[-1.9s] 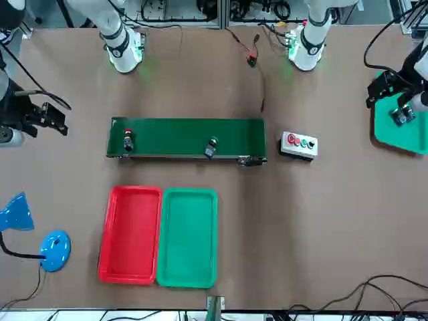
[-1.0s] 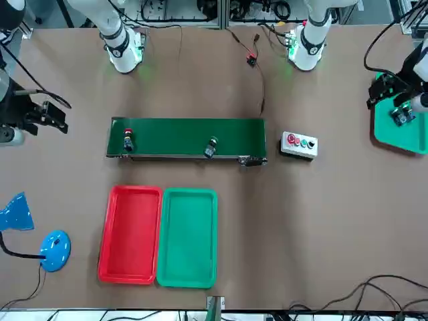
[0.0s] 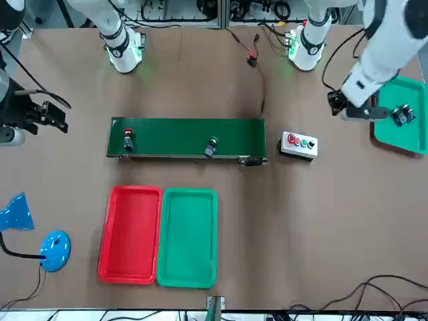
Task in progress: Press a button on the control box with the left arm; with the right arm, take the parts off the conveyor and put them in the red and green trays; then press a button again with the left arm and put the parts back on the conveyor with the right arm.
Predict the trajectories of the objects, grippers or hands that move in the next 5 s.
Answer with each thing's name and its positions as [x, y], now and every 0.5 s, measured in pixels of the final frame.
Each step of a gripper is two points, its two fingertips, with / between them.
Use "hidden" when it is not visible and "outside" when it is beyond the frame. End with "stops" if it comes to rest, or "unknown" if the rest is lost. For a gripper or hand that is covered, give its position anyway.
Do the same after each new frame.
left gripper: [66, 132]/[68, 125] [66, 132]/[68, 125] [66, 132]/[68, 125] [66, 132]/[68, 125] [66, 132]/[68, 125] [66, 132]/[68, 125] [66, 132]/[68, 125] [66, 132]/[68, 125] [68, 131]/[69, 125] [70, 131]/[72, 124] [93, 140]/[93, 128]
right gripper: [334, 115]/[332, 111] [318, 124]/[317, 121] [305, 138]/[304, 136] [301, 141]/[300, 139] [299, 142]/[298, 140] [298, 143]/[297, 140] [297, 143]/[296, 140] [297, 143]/[296, 140] [313, 146]/[312, 142] [347, 148]/[346, 143] [372, 129]/[370, 123]

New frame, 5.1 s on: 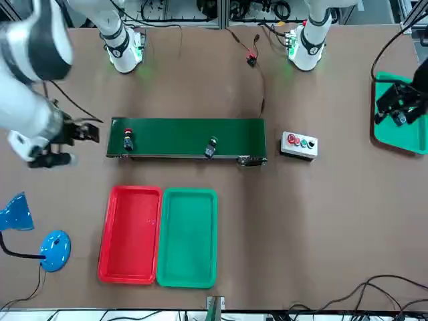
red-capped push button part: [128, 140] [128, 140] [128, 140] [128, 140] [128, 140] [128, 140] [127, 142] [121, 159] [124, 194] [125, 211] [128, 213]
left gripper: [98, 142]/[98, 129] [130, 146]/[129, 135] [132, 145]/[132, 134] [134, 144]/[133, 134] [133, 144]/[132, 134] [133, 143]/[132, 135] [131, 146]/[131, 138] [125, 163]/[125, 155] [127, 198]/[127, 190] [128, 215]/[128, 207] [131, 217]/[131, 208]
right gripper: [377, 124]/[374, 118] [364, 120]/[362, 115] stops

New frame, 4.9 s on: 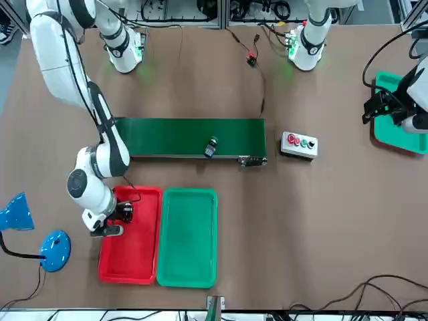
left gripper: [131, 216]/[131, 208] [133, 219]/[132, 209] [137, 209]/[136, 198] [160, 172]/[162, 162] [187, 151]/[190, 142] [205, 140]/[211, 131] [210, 144]/[216, 135] [213, 157]/[219, 147] [212, 154]/[220, 145] [211, 146]/[219, 148] [209, 145]/[216, 150]

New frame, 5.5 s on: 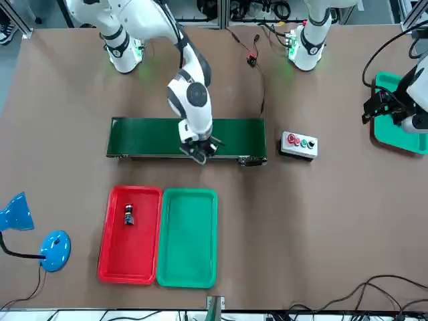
green-capped push button part: [208, 149] [199, 176] [190, 203] [185, 215] [183, 218] [181, 221] stops
left gripper: [207, 146]/[214, 151] [197, 173]/[205, 177] [188, 199]/[196, 204] [183, 214]/[190, 215] [180, 221]/[186, 216] [178, 228]/[182, 217] [137, 209]/[140, 197] [96, 189]/[99, 177] [64, 146]/[67, 136] [44, 117]/[47, 109] [40, 116]/[43, 108]
right gripper: [364, 124]/[362, 118] [364, 124]/[362, 118] [364, 124]/[362, 118] [364, 124]/[362, 118] [363, 123]/[362, 118] [363, 123]/[362, 118] [363, 122]/[362, 117] [363, 122]/[362, 116] [366, 123]/[364, 118] [361, 127]/[360, 121] [343, 132]/[342, 128]

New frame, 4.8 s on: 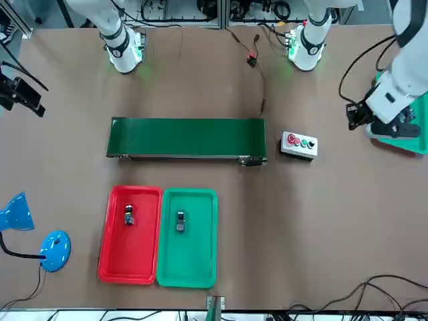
left gripper: [41, 116]/[44, 109] [38, 115]/[41, 107] [36, 114]/[40, 106] [36, 113]/[40, 106] [35, 112]/[39, 105] [35, 112]/[39, 105] [35, 112]/[39, 105] [35, 112]/[39, 105] [36, 112]/[40, 105] [73, 145]/[74, 132] [100, 183]/[99, 170]
right gripper: [350, 130]/[349, 125] [332, 136]/[331, 132] [317, 137]/[316, 134] [308, 136]/[306, 134] [305, 141]/[303, 139] [304, 143]/[303, 140] [304, 143]/[302, 140] [317, 146]/[316, 143] [335, 147]/[333, 142] [361, 125]/[359, 120] [364, 120]/[362, 114]

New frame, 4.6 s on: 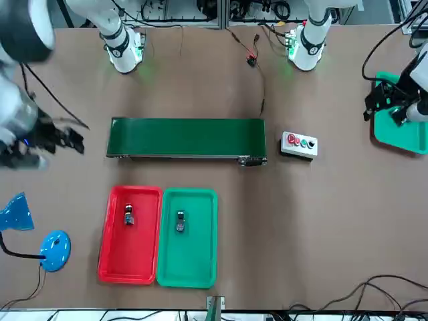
red-capped push button part: [129, 215] [129, 215] [129, 215] [129, 215] [129, 215] [129, 215] [129, 212] [120, 196] [116, 169] [118, 146] [122, 142]
left gripper: [82, 153]/[82, 139] [104, 190]/[104, 177] [125, 220]/[124, 208] [133, 221]/[132, 209] [136, 219]/[134, 209] [135, 218]/[135, 209] [134, 215]/[133, 207] [125, 200]/[125, 192] [121, 174]/[120, 166] [123, 150]/[122, 142] [126, 146]/[125, 138]

